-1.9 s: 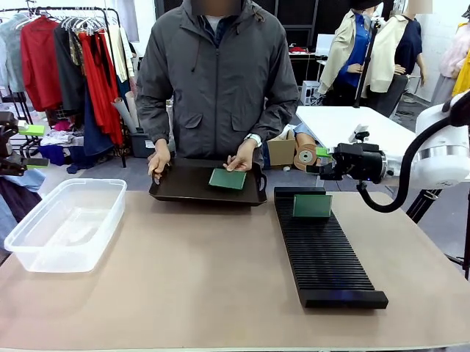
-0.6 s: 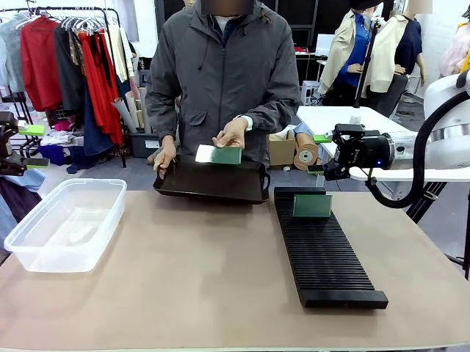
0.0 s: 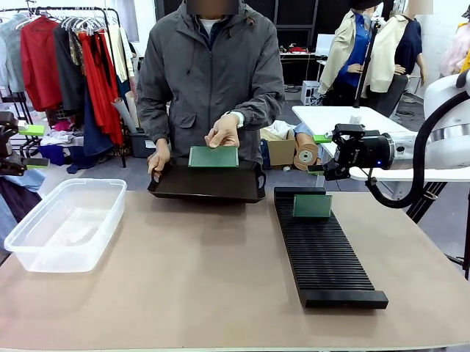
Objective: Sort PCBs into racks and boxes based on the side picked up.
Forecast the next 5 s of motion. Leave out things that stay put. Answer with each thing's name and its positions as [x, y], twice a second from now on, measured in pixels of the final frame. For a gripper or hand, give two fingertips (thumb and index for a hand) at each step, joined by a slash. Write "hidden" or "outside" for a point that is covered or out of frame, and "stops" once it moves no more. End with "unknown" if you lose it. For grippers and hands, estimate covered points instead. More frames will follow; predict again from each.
hand on the left: [157, 170]/[149, 174] [152, 171]/[144, 175] [148, 172]/[140, 175] stops
robot's right gripper: [308, 169]/[313, 140] [298, 169]/[303, 141] [276, 167]/[278, 141] [256, 169]/[258, 143] [243, 168]/[246, 143] [235, 168]/[236, 144] [229, 163]/[230, 138] [225, 164]/[226, 139] [220, 161]/[220, 142] [217, 157]/[217, 146] [217, 153]/[217, 153]

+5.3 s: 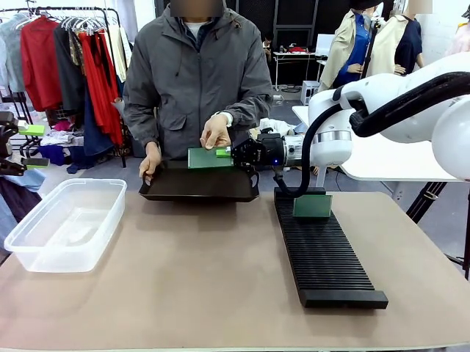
green circuit board: [211, 158] [211, 157] [211, 157] [211, 157] [211, 157] [215, 154] [222, 147] [245, 139] [278, 145] [305, 167] [319, 189]
hand on the right: [208, 147]/[202, 144] [208, 147]/[202, 144] [209, 145]/[206, 149] [258, 172]/[261, 176] [257, 172]/[253, 184] [258, 171]/[255, 182] [260, 170]/[257, 182] [261, 171]/[265, 170] [261, 173]/[266, 172] [263, 173]/[268, 171] [264, 172]/[270, 171]
robot's right gripper: [217, 155]/[217, 154] [217, 155]/[217, 154] [217, 155]/[217, 154] [217, 155]/[217, 154] [217, 155]/[217, 154] [217, 155]/[217, 154] [226, 145]/[226, 144] [253, 136]/[253, 136] [285, 141]/[285, 140] [314, 164]/[314, 163] [329, 190]/[329, 190]

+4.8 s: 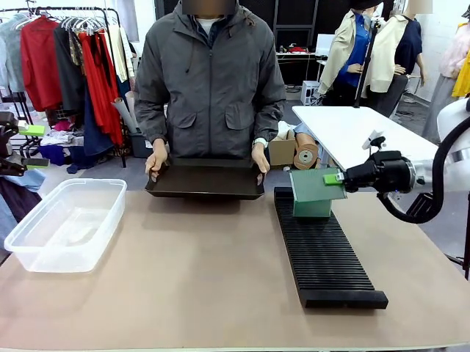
green circuit board: [318, 185] [322, 196] [325, 208] [328, 219] [326, 227] stops
hand on the right: [264, 172]/[269, 170] [265, 173]/[271, 171] [267, 174]/[273, 172] stops
robot's right gripper: [324, 181]/[324, 180] [335, 200]/[336, 200] [339, 209]/[339, 209] [333, 215]/[334, 215] [332, 224]/[333, 225] stops

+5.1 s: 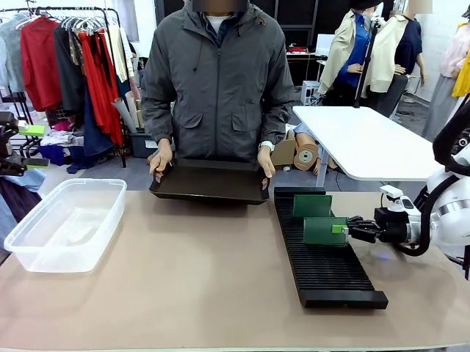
robot's right gripper: [332, 228]/[332, 228] [332, 229]/[332, 229] [330, 229]/[330, 229] [329, 230]/[329, 231] [328, 230]/[330, 232] [328, 224]/[333, 233] [330, 221]/[338, 233] [330, 222]/[338, 234] [330, 222]/[338, 234] [330, 222]/[338, 234] [327, 211]/[337, 222]

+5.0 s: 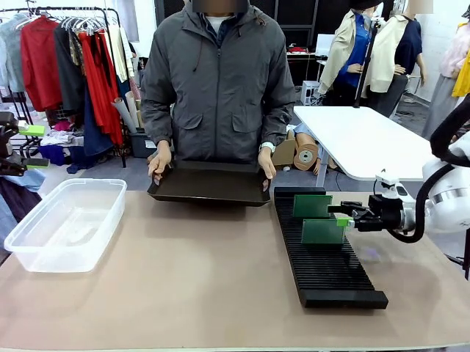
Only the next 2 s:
robot's right gripper: [327, 211]/[337, 222] [323, 196]/[335, 198] [327, 190]/[341, 172] [351, 181]/[366, 152] [363, 177]/[378, 147]

